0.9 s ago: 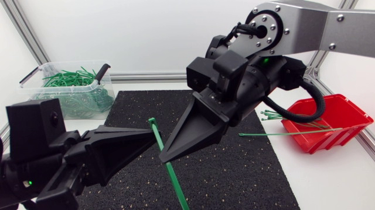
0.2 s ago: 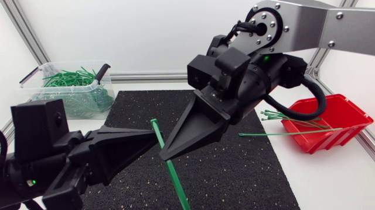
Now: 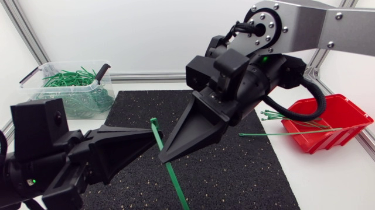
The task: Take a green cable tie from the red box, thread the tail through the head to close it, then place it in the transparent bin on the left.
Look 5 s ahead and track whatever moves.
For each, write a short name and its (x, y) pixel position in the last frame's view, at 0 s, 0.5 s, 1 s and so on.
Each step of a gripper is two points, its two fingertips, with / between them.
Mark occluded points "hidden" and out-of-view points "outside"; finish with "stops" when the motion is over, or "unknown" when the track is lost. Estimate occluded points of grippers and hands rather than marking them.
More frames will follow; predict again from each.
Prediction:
green cable tie: (170, 165) (171, 165) (171, 164) (173, 169) (175, 172) (172, 164) (173, 160) (173, 157) (176, 156) (170, 143) (124, 83)
robot's left gripper: (163, 135)/(163, 135) (162, 135)/(162, 135) (162, 136)/(162, 136) (168, 147)/(168, 148) (169, 153)/(170, 154) (167, 147)/(167, 147) (172, 141)/(172, 142) (171, 141)/(172, 142) (173, 142)/(173, 142) (180, 154)/(180, 154) (123, 80)/(123, 80)
robot's right gripper: (158, 163)/(158, 163) (159, 160)/(159, 160) (160, 156)/(160, 156) (155, 148)/(155, 148) (156, 145)/(160, 153) (175, 119)/(178, 130) (165, 136)/(170, 138) (163, 131)/(164, 132) (163, 126)/(163, 126) (161, 116)/(161, 116) (186, 117)/(190, 115)

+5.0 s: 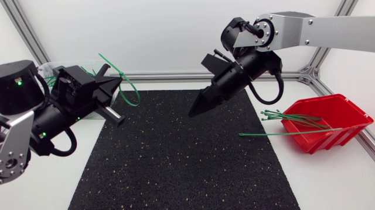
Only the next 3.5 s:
green cable tie: (124, 83) (68, 41) (62, 60) (66, 80) stops
robot's left gripper: (123, 80)/(123, 80) (60, 33)/(60, 34) (63, 72)/(72, 72) (43, 64)/(72, 65) (39, 82)/(72, 83) (40, 106)/(74, 107) (39, 121)/(74, 122) (44, 132)/(78, 133)
robot's right gripper: (186, 117)/(190, 115) (204, 110)/(219, 100) (222, 112)/(240, 100) (262, 99)/(285, 89) (288, 104)/(317, 95) (298, 112)/(331, 104) (298, 120)/(333, 115) (294, 126)/(328, 124)

